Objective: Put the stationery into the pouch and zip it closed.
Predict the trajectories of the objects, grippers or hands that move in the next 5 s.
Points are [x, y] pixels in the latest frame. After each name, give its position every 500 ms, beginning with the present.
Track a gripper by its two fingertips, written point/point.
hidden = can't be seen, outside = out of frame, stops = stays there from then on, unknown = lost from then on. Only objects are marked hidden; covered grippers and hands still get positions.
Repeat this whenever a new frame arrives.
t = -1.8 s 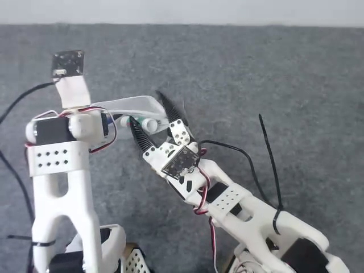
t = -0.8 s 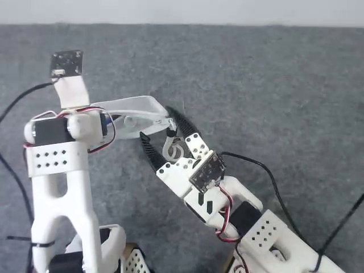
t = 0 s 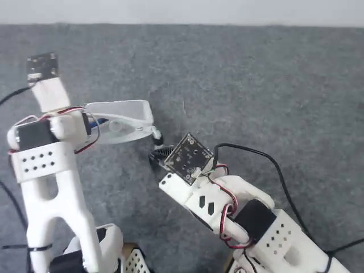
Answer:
translucent mesh zipper pouch: [111, 122] [84, 125] [68, 126] [68, 126] [68, 126] [71, 126] [86, 122] [108, 116] stops
green and white glue stick: [114, 126] [81, 127] [61, 127] [61, 127] [61, 127] [63, 126] [79, 121] [102, 115] [106, 114] stops
beige wooden pen: hidden hidden hidden hidden hidden [183, 172] [182, 160] [181, 139] [183, 122] [164, 115] [148, 109]
blue and white marker: [100, 122] [71, 128] hidden hidden hidden hidden hidden hidden hidden hidden hidden
left gripper: [88, 121]/[91, 123] [60, 125]/[63, 127] [45, 127]/[48, 129] [45, 127]/[48, 129] [45, 127]/[48, 129] [48, 126]/[50, 128] [64, 122]/[66, 124] [89, 117]/[92, 118] stops
right gripper: [149, 155]/[154, 149] [140, 155]/[144, 149] [140, 160]/[151, 149] [148, 165]/[158, 154] [153, 165]/[160, 158] [160, 159]/[166, 154] [165, 143]/[171, 138] [167, 121]/[175, 116] [170, 106]/[180, 102] [154, 104]/[165, 98] [140, 101]/[153, 93]

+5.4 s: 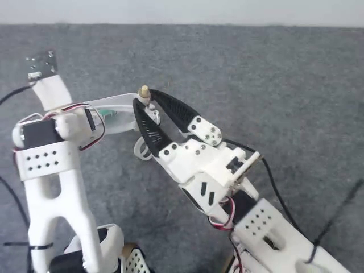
beige wooden pen: [143, 106] [138, 102] [136, 105] [132, 106] [127, 111] [124, 121] [119, 122] [112, 121] stops
right gripper: [135, 98]/[149, 89] [133, 89]/[146, 82] [129, 93]/[141, 85] [123, 99]/[134, 91] [118, 108]/[128, 100] [115, 121]/[122, 114] [121, 127]/[141, 106] [130, 132]/[144, 120] [138, 142]/[154, 130] [141, 143]/[163, 128] [143, 136]/[161, 124]

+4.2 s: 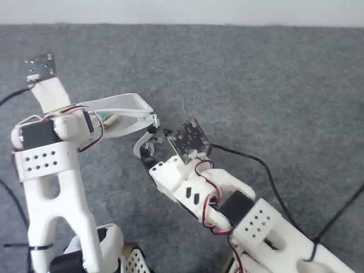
translucent mesh zipper pouch: [110, 116] [110, 116] [110, 116] [110, 116] [108, 117] [107, 117] [114, 113] [142, 118] [161, 129] [175, 139] [179, 134]
green and white glue stick: [102, 117] [102, 117] [102, 117] [102, 117] [100, 118] [97, 119] hidden hidden hidden [164, 138] [176, 131]
beige wooden pen: [110, 121] [110, 121] [110, 121] [110, 121] [108, 122] [104, 123] hidden hidden hidden [178, 135] [185, 128]
blue and white marker: hidden hidden hidden hidden hidden hidden hidden hidden hidden [170, 135] [180, 130]
left gripper: [90, 118]/[93, 119] [90, 118]/[93, 119] [90, 118]/[93, 119] [90, 118]/[93, 119] [88, 119]/[91, 120] [87, 119]/[93, 121] [94, 114]/[114, 118] [119, 122]/[150, 131] [121, 129]/[156, 138] [118, 134]/[154, 141] [119, 133]/[155, 142]
right gripper: [140, 147]/[164, 130] [142, 140]/[162, 126] [144, 133]/[160, 123] [146, 126]/[158, 118] [143, 133]/[153, 124] [139, 154]/[147, 146] [133, 182]/[138, 173] [129, 195]/[135, 185] [134, 186]/[141, 176] [142, 172]/[150, 161] [155, 155]/[164, 145]

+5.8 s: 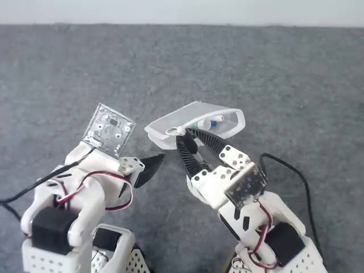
translucent mesh zipper pouch: [195, 125] [200, 130] [199, 124] [198, 119] [198, 117] [198, 117] [198, 117] [198, 118] [199, 121] [202, 125] [202, 124]
green and white glue stick: [196, 125] [194, 126] [196, 122] [197, 119] [197, 117] [197, 117] [197, 117] [197, 117] [197, 120] [195, 122] [195, 122]
blue and white marker: [202, 124] [201, 126] [202, 122] [202, 119] [202, 117] [202, 117] [202, 117] [202, 117] [203, 119] [205, 122] [205, 122]
left gripper: [125, 135]/[165, 154] [149, 132]/[184, 155] [140, 127]/[180, 141] [133, 122]/[177, 130] [132, 120]/[177, 126] [131, 120]/[177, 126] [131, 120]/[177, 126] [132, 121]/[178, 127] [136, 124]/[178, 137] [147, 130]/[181, 156] [156, 127]/[191, 153]
right gripper: [177, 136]/[187, 128] [180, 134]/[184, 131] [185, 144]/[195, 136] [187, 152]/[202, 141] [180, 150]/[194, 145] [179, 145]/[188, 140] [176, 149]/[187, 140] [177, 151]/[188, 144] [191, 150]/[201, 142] [197, 144]/[206, 138] [197, 144]/[206, 138]

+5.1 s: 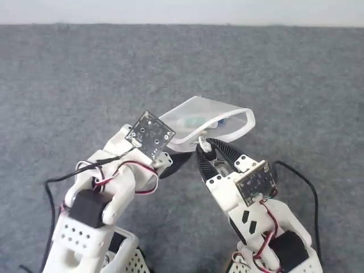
translucent mesh zipper pouch: [202, 124] [202, 124] [203, 113] [199, 106] [199, 108] [199, 108] [199, 107] [199, 105] [198, 102] stops
green and white glue stick: [195, 122] [195, 122] [196, 114] [189, 110] [187, 112] [187, 113] [187, 112] [187, 110] [188, 107] [188, 105] [190, 105]
blue and white marker: [205, 122] [205, 122] [205, 113] [201, 108] [201, 110] [201, 110] [201, 109] [200, 107] [198, 105] [196, 103] [196, 102]
left gripper: [158, 126]/[193, 152] [166, 119]/[200, 151] [180, 117]/[192, 134] [183, 121]/[189, 125] [182, 124]/[188, 128] [182, 125]/[188, 129] [182, 124]/[188, 128] [181, 123]/[187, 127] [180, 121]/[185, 125] [178, 120]/[183, 124] [174, 121]/[187, 130]
right gripper: [197, 144]/[206, 138] [197, 144]/[206, 138] [199, 143]/[209, 136] [205, 136]/[215, 129] [211, 125]/[221, 120] [216, 121]/[227, 114] [218, 118]/[229, 112] [217, 112]/[228, 104] [213, 101]/[225, 93] [213, 91]/[223, 84] [209, 91]/[219, 85]

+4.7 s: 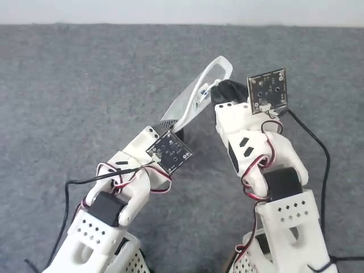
translucent mesh zipper pouch: [196, 97] [197, 101] [197, 102] [196, 102] [194, 102] [186, 103] [179, 104] [177, 102] [177, 100] [192, 100] [193, 103]
green and white glue stick: [188, 104] [191, 105] [192, 106] [190, 105] [189, 105] [183, 106] [177, 107] [177, 106] [176, 104] [187, 101] [186, 104]
blue and white marker: [196, 102] hidden hidden hidden hidden hidden hidden hidden hidden hidden [189, 113]
left gripper: [177, 120]/[183, 123] [172, 121]/[191, 137] [177, 118]/[199, 134] [182, 115]/[197, 124] [180, 115]/[189, 118] [174, 116]/[182, 120] [169, 118]/[175, 122] [169, 119]/[176, 123] [166, 119]/[174, 122] [169, 124]/[174, 127] [165, 125]/[180, 131]
right gripper: [212, 87]/[222, 80] [206, 94]/[217, 87] [203, 95]/[214, 89] [198, 99]/[209, 93] [197, 97]/[208, 91] [195, 89]/[205, 81] [192, 80]/[202, 71] [198, 66]/[206, 58] [196, 53]/[204, 46] [223, 47]/[232, 41] [221, 52]/[230, 46]

